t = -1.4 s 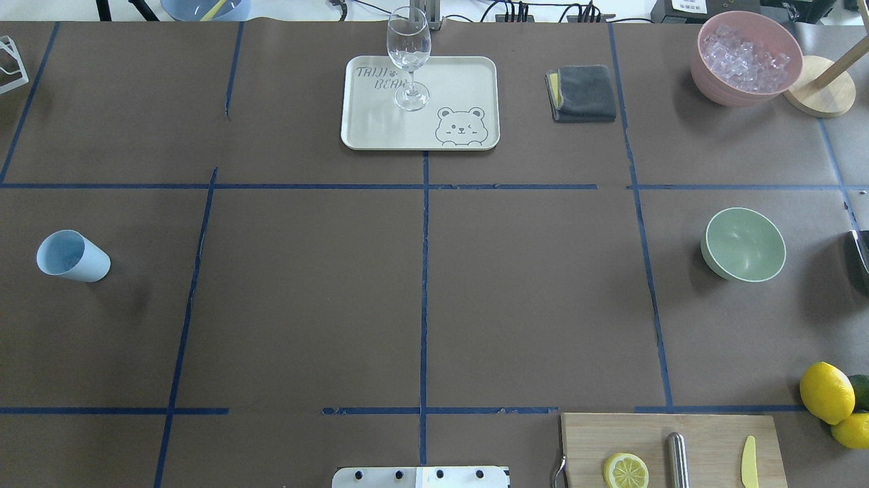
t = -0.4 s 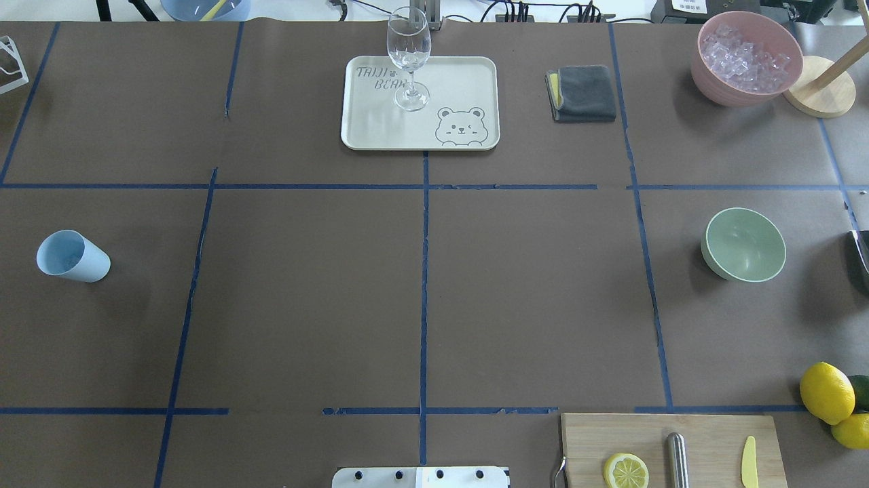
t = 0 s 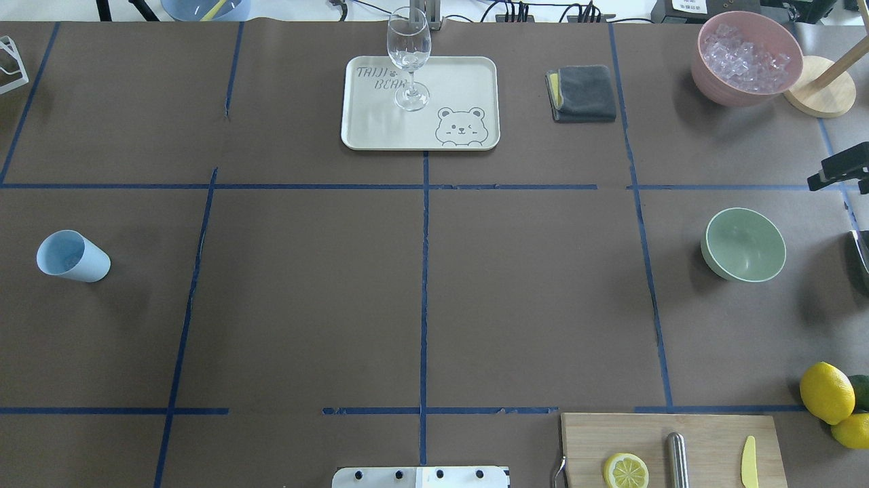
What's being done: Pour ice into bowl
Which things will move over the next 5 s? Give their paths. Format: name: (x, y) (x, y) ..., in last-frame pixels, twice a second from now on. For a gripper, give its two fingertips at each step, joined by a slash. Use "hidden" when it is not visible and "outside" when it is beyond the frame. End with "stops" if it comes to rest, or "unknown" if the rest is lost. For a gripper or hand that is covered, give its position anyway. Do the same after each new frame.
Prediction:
green bowl: (743, 245) (743, 245) (743, 245) (742, 245) (722, 233) (657, 187) (578, 167) (454, 204) (381, 239) (347, 254) (332, 271)
robot's left gripper: outside outside outside outside outside/(41, 237) (18, 271)/(71, 274) (18, 291)/(73, 292) (33, 282)/(87, 281) (41, 277)/(94, 275) (41, 267)/(91, 264) (38, 252)/(88, 249)
robot's right gripper: (812, 186)/(859, 189) (764, 221)/(807, 226) (759, 246)/(799, 250) (755, 250)/(774, 252) (757, 250)/(759, 251) (713, 218)/(715, 219) (572, 185)/(575, 186) (476, 228)/(478, 229) (424, 254)/(427, 254) (387, 265)/(389, 266) (375, 284)/(378, 284)

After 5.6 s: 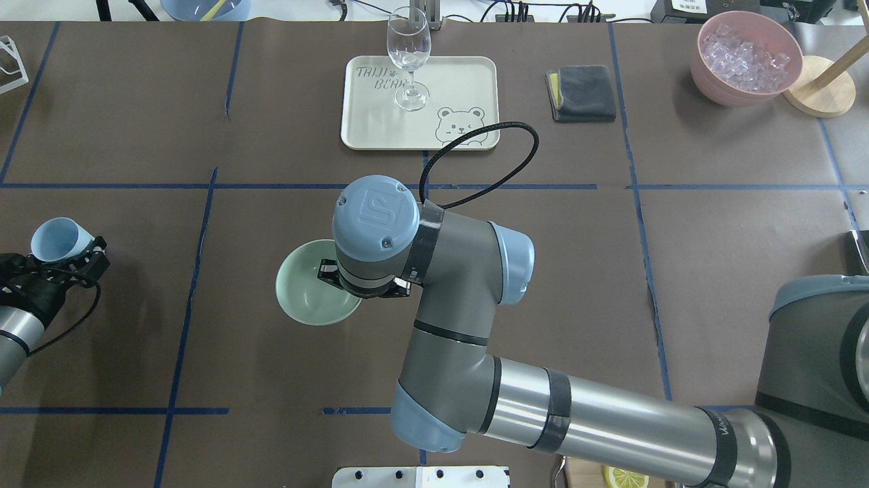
light blue cup: (67, 243) (68, 226) (63, 175) (67, 162) (78, 161) (124, 172) (176, 196) (225, 221) (249, 234) (242, 236) (238, 233)
robot's left gripper: (52, 245)/(101, 242) (60, 228)/(99, 227) (57, 171)/(98, 176) (63, 160)/(104, 165) (74, 157)/(116, 163) (117, 171)/(160, 179) (165, 203)/(211, 213) (208, 220)/(252, 234) (229, 215)/(264, 235) (231, 212)/(252, 236) (235, 210)/(244, 234)
robot's right gripper: (361, 292)/(363, 292) (351, 284)/(353, 285) (345, 280)/(348, 281) (321, 272)/(357, 279) (375, 246)/(429, 259) (459, 235)/(512, 246) (489, 235)/(541, 244) stops

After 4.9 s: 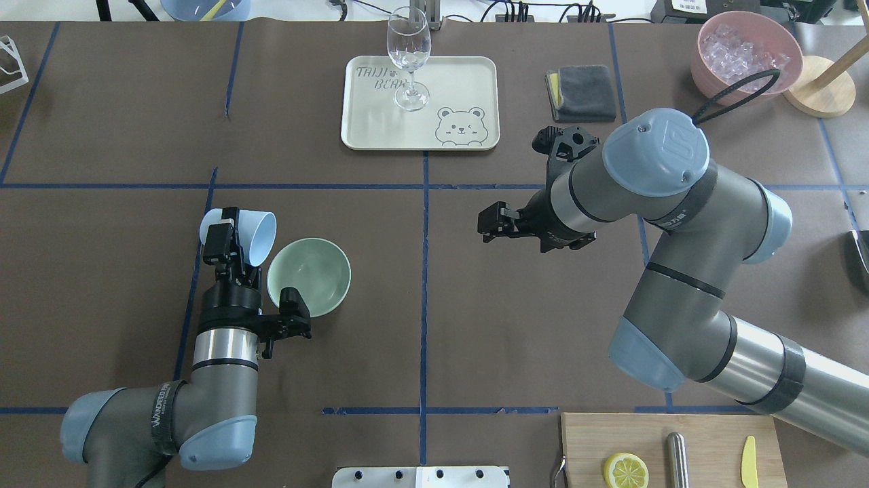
light blue cup: (239, 235) (235, 230) (234, 228) (235, 229) (244, 234) (244, 235) (197, 204) (107, 177) (58, 181) (41, 187) (39, 195)
clear ice cubes: hidden (273, 245) (315, 284) stops
robot's left gripper: (235, 211)/(246, 235) (237, 206)/(238, 230) (237, 205)/(236, 228) (237, 204)/(236, 228) (247, 209)/(249, 239) (239, 207)/(252, 245) (177, 179)/(205, 219) (91, 154)/(129, 193) (46, 164)/(91, 195) (36, 179)/(82, 200) (34, 191)/(78, 211)
robot's right gripper: (486, 237)/(538, 246) (485, 237)/(538, 246) (483, 236)/(535, 246) (481, 237)/(534, 247) (478, 237)/(531, 246) (462, 236)/(515, 247) (438, 241)/(492, 252) (371, 257)/(426, 271) (322, 258)/(376, 273) (315, 263)/(366, 277) (324, 281)/(352, 290)

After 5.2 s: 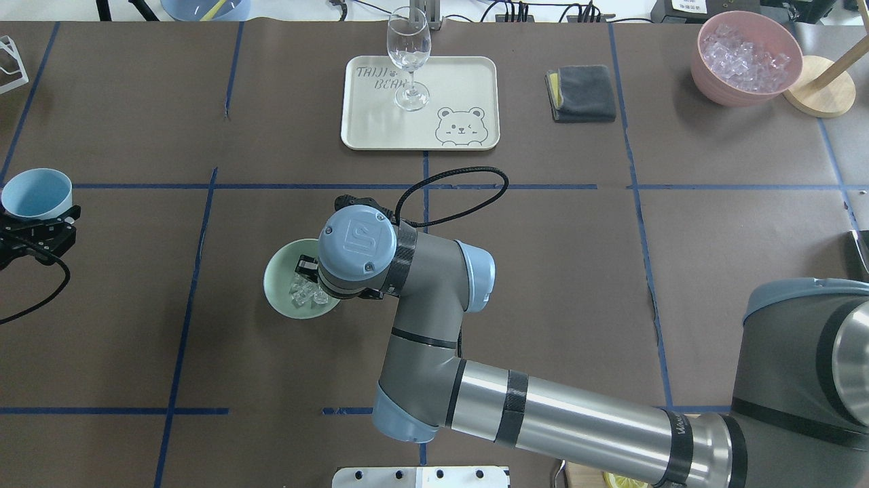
green bowl: (306, 279) (325, 252) (344, 224) (401, 208) (482, 202) (505, 205) (517, 207) (516, 207) (543, 222) (610, 248) (693, 266)
light blue cup: (38, 198) (33, 207) (27, 217) (40, 235) (67, 254) (78, 260) (84, 266) stops
clear ice cubes: (311, 285) (330, 260) (350, 235) (404, 221) (481, 216) (503, 219) (514, 221) (514, 221) (539, 234) (603, 259) (680, 275)
robot's left gripper: (32, 194)/(76, 212) (14, 206)/(56, 218) (14, 215)/(54, 217) (35, 240)/(72, 239) (64, 250)/(101, 250) (70, 254)/(108, 256) (69, 259)/(117, 263) (57, 260)/(104, 264) (41, 243)/(90, 249) (2, 185)/(56, 200) outside/(11, 150)
robot's right gripper: (331, 286)/(341, 289) (329, 266)/(332, 267) (378, 234)/(380, 235) (463, 218)/(465, 219) (517, 213)/(519, 214) (548, 216)/(550, 217) (550, 217)/(553, 218) (550, 217)/(552, 217) (563, 223)/(565, 224) (640, 257)/(642, 257) (726, 267)/(728, 267)

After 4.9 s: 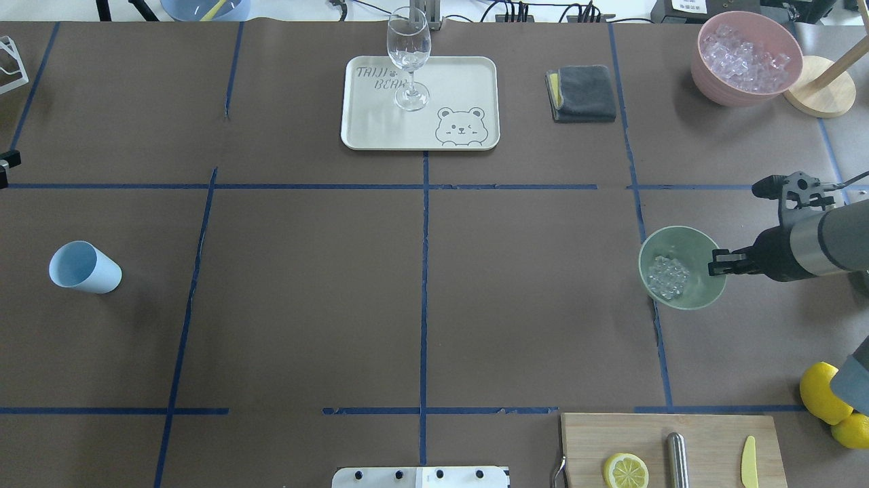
green bowl: (682, 267) (730, 261) (748, 260) stops
clear ice cubes: (669, 277) (715, 269) (734, 268) stops
robot's left gripper: outside/(21, 161) outside/(3, 141) outside outside outside outside outside outside stops
robot's right gripper: (707, 269)/(709, 269) (775, 261)/(778, 262) (791, 253)/(825, 255) (844, 221)/outside outside outside outside outside outside outside outside

